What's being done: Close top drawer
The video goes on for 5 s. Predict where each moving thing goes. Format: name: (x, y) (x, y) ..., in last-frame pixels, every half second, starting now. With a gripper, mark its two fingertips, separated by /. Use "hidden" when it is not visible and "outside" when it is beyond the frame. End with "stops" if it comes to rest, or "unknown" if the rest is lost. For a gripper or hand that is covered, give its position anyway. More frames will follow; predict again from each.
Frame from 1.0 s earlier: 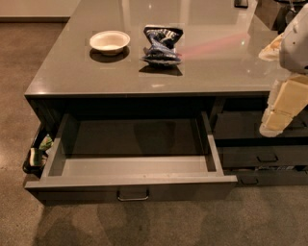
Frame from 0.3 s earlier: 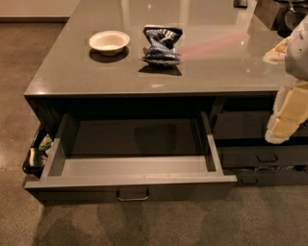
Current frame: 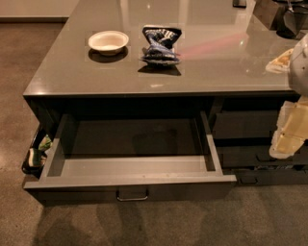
white gripper with tan fingers: (266, 69)/(277, 155) (269, 94)/(280, 184) (268, 122)/(278, 208) (267, 143)/(276, 227) (261, 157)/(268, 236) (252, 167)/(258, 241) (244, 177)/(247, 244) (243, 180)/(248, 244) (240, 188)/(248, 244) (230, 201)/(241, 244) (218, 208)/(232, 244)

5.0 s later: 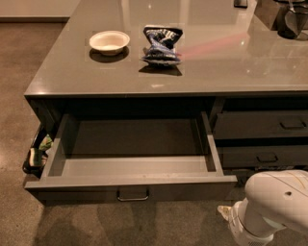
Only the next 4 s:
gray drawer with metal handle: (133, 157) (133, 157) (133, 149) (133, 138) (134, 129) (135, 120) (135, 117) (135, 115) (135, 109)
white gripper with tan fingers: (218, 208)/(232, 244) (207, 199)/(224, 244) (199, 186)/(210, 238) (191, 171)/(196, 225) (185, 159)/(183, 208) (178, 147)/(170, 191) (176, 143)/(166, 186) (172, 138)/(161, 177) (168, 131)/(155, 167)

